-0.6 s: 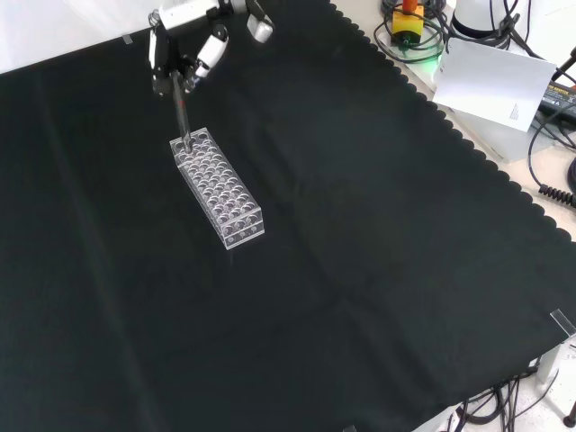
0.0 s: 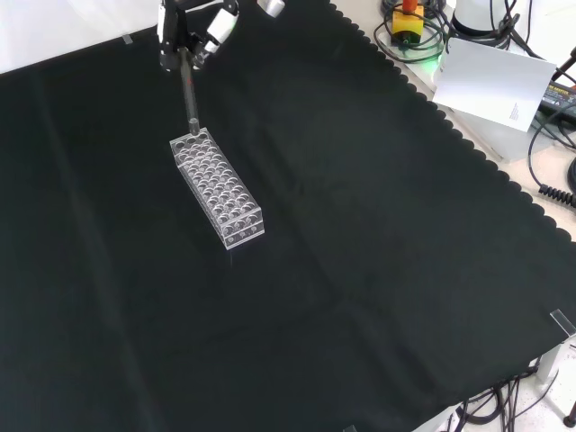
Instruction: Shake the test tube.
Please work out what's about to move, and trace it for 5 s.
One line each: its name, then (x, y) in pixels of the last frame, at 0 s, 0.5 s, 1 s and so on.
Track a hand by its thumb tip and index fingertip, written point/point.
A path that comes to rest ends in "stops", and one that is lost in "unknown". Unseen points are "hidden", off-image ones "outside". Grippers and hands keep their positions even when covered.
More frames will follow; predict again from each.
clear glass test tube: (189, 92) (204, 106) (218, 120) (207, 101) (181, 58) (175, 47) (182, 65) (202, 103) (213, 125) (204, 112) (184, 86)
black and white robot hand: (195, 64)/(170, 65) (211, 77)/(184, 79) (226, 89)/(199, 93) (217, 76)/(190, 77) (193, 37)/(167, 37) (186, 28)/(161, 28) (193, 44)/(167, 44) (208, 77)/(183, 79) (217, 96)/(191, 100) (211, 87)/(185, 90) (195, 67)/(168, 67)

